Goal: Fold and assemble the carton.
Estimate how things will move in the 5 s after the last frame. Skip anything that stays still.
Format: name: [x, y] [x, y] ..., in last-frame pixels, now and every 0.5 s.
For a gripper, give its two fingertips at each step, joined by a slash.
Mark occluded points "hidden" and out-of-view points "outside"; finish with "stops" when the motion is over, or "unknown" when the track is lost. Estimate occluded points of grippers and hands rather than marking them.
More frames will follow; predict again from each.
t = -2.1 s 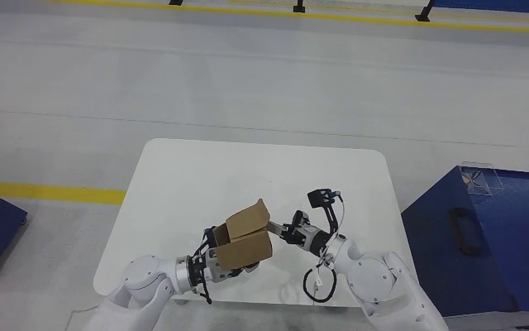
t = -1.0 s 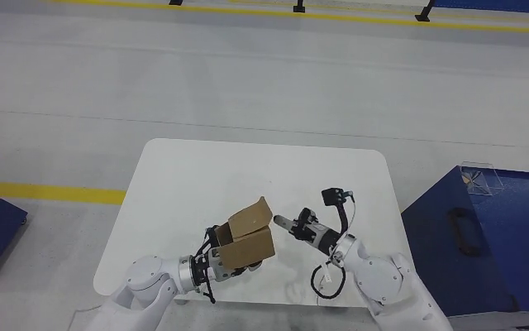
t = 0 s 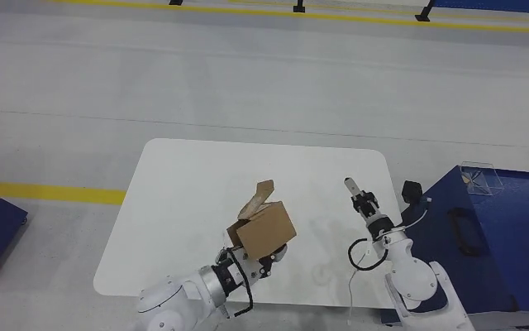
brown cardboard carton: [262, 227] [251, 247] [247, 252] stops
robot's left gripper: [284, 239]/[284, 238] [263, 250]/[262, 249] [266, 257]/[258, 253] [296, 251]/[253, 216] [287, 271]/[254, 216] [282, 273]/[254, 217] [230, 303]/[246, 254] [235, 298]/[252, 251] [232, 294]/[241, 243] [232, 302]/[245, 253] [237, 296]/[247, 247]
robot's right gripper: [346, 179]/[360, 197] [350, 181]/[363, 201] [349, 181]/[363, 201] [342, 178]/[359, 198] [335, 174]/[355, 194] [325, 180]/[349, 197] [269, 216]/[308, 212] [255, 234]/[294, 222] [252, 239]/[291, 225] [250, 242]/[289, 226] [255, 232]/[294, 221]

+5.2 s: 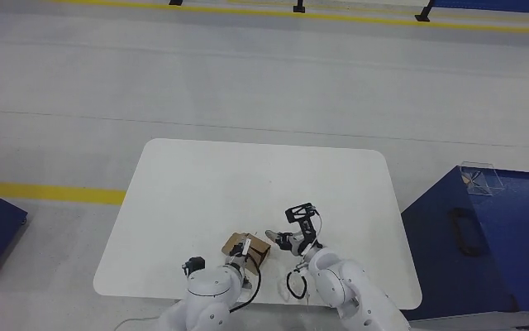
brown cardboard carton: [247, 252] [242, 249] [239, 247] [239, 246] [238, 245] [238, 244] [236, 244] [233, 244] [239, 242] [251, 241] [253, 241]
robot's left gripper: [243, 285]/[245, 234] [246, 272]/[234, 225] [246, 272]/[234, 225] [228, 251]/[211, 220] [224, 264]/[214, 233] [224, 264]/[210, 237] [222, 262]/[203, 236] [210, 254]/[182, 235] [216, 243]/[184, 231] [234, 243]/[210, 222] [228, 237]/[206, 215]
robot's right gripper: [265, 233]/[303, 221] [266, 255]/[303, 238] [253, 232]/[291, 221] [255, 217]/[293, 213] [247, 221]/[287, 211] [238, 228]/[278, 214] [238, 231]/[278, 217] [236, 236]/[276, 220] [240, 233]/[280, 218] [270, 215]/[311, 212] [270, 223]/[309, 219]

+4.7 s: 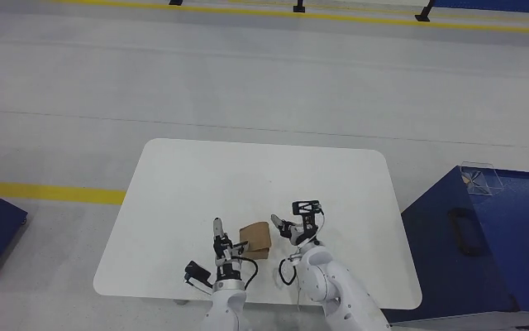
brown cardboard carton: [255, 241] [251, 241] [247, 241] stops
robot's left gripper: [239, 240]/[215, 219] [213, 240]/[202, 215] [216, 259]/[224, 231] [210, 259]/[236, 234] [223, 246]/[234, 232] [226, 247]/[237, 234] [227, 248]/[238, 234] [227, 248]/[238, 234] [229, 249]/[240, 236] [228, 248]/[240, 235] [214, 236]/[239, 223]
robot's right gripper: [270, 217]/[310, 214] [266, 231]/[305, 221] [247, 223]/[285, 211] [257, 210]/[297, 200] [247, 221]/[287, 206] [243, 227]/[282, 210] [244, 225]/[283, 209] [245, 226]/[284, 211] [248, 226]/[286, 211] [247, 230]/[286, 213] [249, 226]/[288, 211]

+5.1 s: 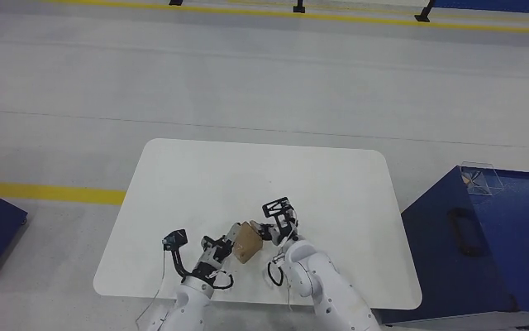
brown cardboard carton: [246, 242] [245, 242] [240, 246] [242, 244] [252, 239] [247, 239] [241, 239] [238, 239] [240, 238] [246, 233] [263, 235]
robot's left gripper: [214, 237]/[239, 224] [205, 227]/[243, 250] [211, 240]/[246, 272] [220, 236]/[250, 265] [244, 247]/[245, 247] [235, 230]/[255, 243] [217, 224]/[252, 257] [212, 232]/[243, 266] [218, 230]/[250, 259] [229, 231]/[249, 249] [247, 232]/[270, 252]
robot's right gripper: [249, 223]/[289, 209] [258, 229]/[295, 217] [240, 224]/[276, 206] [245, 221]/[282, 207] [263, 212]/[300, 205] [280, 217]/[316, 209] [260, 228]/[292, 208] [237, 221]/[268, 196] [241, 221]/[271, 197] [247, 213]/[279, 192] [289, 196]/[321, 187]

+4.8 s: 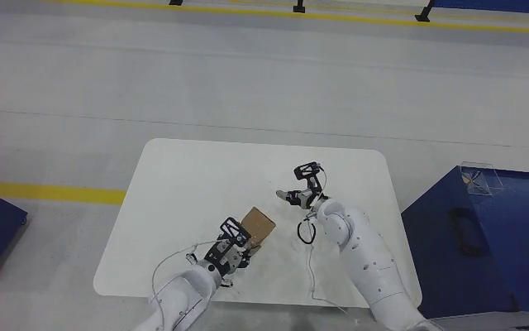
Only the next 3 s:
brown cardboard carton: [255, 228] [262, 237] [253, 234] [248, 234] [246, 233] [248, 233] [250, 233]
robot's left gripper: [238, 226]/[260, 247] [243, 234]/[267, 249] [234, 225]/[270, 245] [250, 190]/[287, 212] [251, 216]/[251, 216] [254, 221]/[254, 221] [254, 220]/[255, 221]
robot's right gripper: [275, 193]/[308, 182] [290, 212]/[321, 199] stops

